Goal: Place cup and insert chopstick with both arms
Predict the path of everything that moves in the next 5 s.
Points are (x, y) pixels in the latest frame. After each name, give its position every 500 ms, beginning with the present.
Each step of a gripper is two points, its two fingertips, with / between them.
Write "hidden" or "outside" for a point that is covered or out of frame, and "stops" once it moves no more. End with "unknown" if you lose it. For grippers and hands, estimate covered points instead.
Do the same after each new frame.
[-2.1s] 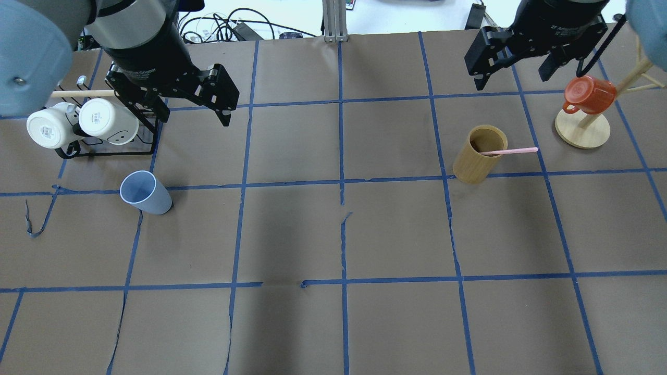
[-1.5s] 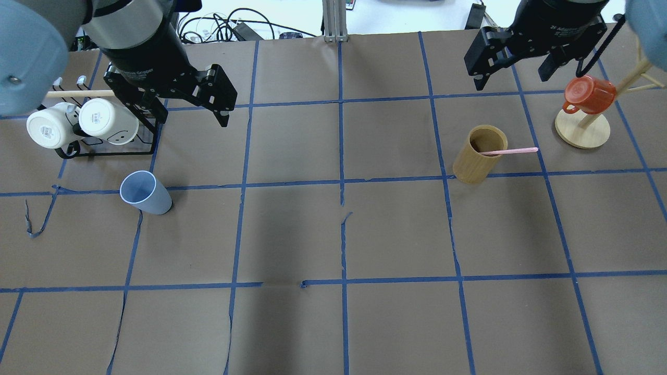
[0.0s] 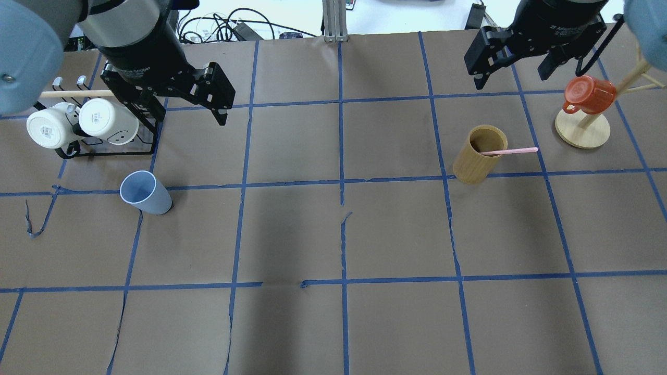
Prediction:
robot's right gripper: (479, 84)/(539, 76) (479, 84)/(539, 76) (480, 84)/(539, 76) (479, 85)/(538, 77) (478, 89)/(537, 80) (478, 90)/(536, 81) (479, 88)/(536, 77) (506, 104)/(554, 84) (507, 130)/(546, 107) (511, 154)/(545, 130) (512, 158)/(543, 136)

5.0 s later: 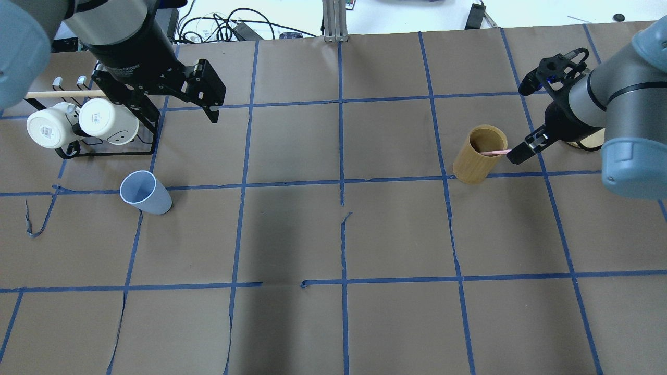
pink chopstick: (503, 152) (503, 152) (503, 152) (503, 152) (508, 139) (518, 118) (514, 101) (484, 94) (453, 94) (441, 98) (438, 103)
robot's left gripper: (158, 118)/(214, 118) (158, 118)/(214, 118) (158, 118)/(214, 118) (158, 118)/(214, 118) (156, 117)/(212, 118) (147, 122)/(201, 122) (124, 148)/(169, 153) (140, 184)/(178, 191) (145, 186)/(179, 193) (155, 188)/(174, 192) (158, 185)/(160, 186)
robot's right gripper: (512, 158)/(542, 136) (513, 157)/(532, 144) (516, 158)/(528, 150) (521, 154)/(524, 151) (527, 140)/(530, 138) (552, 113)/(556, 110) (560, 88)/(565, 86) (511, 83)/(517, 81) (473, 82)/(478, 81) (458, 89)/(464, 87) (456, 93)/(461, 92)

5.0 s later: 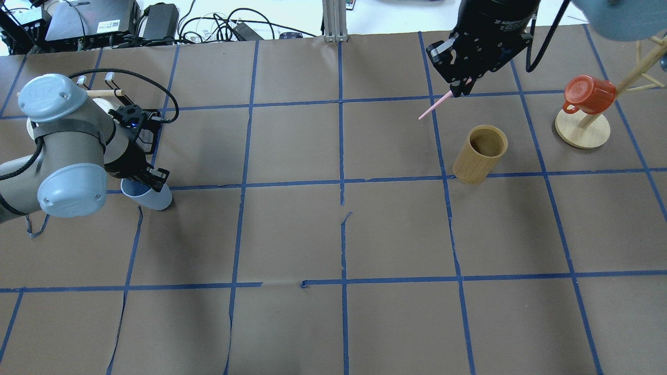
light blue cup: (147, 190) (164, 175) (235, 169) (290, 176) (329, 188) (340, 191) stops
pink chopstick: (438, 103) (442, 101) (448, 100) (449, 100) (450, 101) (450, 101) (449, 101) (444, 103) (425, 117) (393, 143) (367, 165)
robot's left gripper: (158, 185)/(160, 185) (171, 169)/(173, 169) (247, 159)/(249, 159) (306, 168)/(308, 168) (347, 182)/(349, 182) (351, 183)/(356, 183) (328, 155)/(360, 155) (259, 139)/(308, 140) (184, 148)/(240, 145) (143, 139)/(200, 134) (141, 135)/(198, 130)
robot's right gripper: (456, 93)/(461, 92) (459, 92)/(465, 90) (465, 91)/(470, 89) (467, 91)/(472, 89) (468, 91)/(474, 89) (468, 91)/(473, 90) (468, 91)/(473, 90) (466, 92)/(471, 90) (436, 106)/(442, 105) (399, 134)/(405, 133) (371, 161)/(376, 160)

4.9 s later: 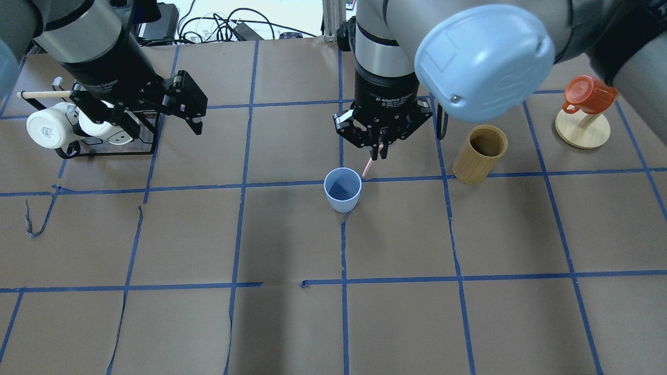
pink chopstick: (369, 164) (359, 171) (349, 179) (342, 181) (342, 182) (349, 196) stops
robot's left gripper: (141, 135)/(198, 130) (141, 135)/(198, 130) (141, 135)/(198, 131) (141, 136)/(198, 131) (141, 135)/(198, 131) (141, 135)/(198, 131) (141, 135)/(198, 131) (141, 135)/(198, 130) (140, 133)/(197, 129) (135, 110)/(193, 105) (141, 101)/(198, 95)
robot's right gripper: (376, 156)/(381, 155) (353, 166)/(358, 165) (344, 174)/(349, 173) (343, 178)/(348, 177) (342, 175)/(347, 174) (339, 172)/(354, 169) (337, 149)/(363, 143) (395, 75)/(444, 64) (471, 65)/(524, 52) (480, 64)/(534, 52) (479, 64)/(535, 54)

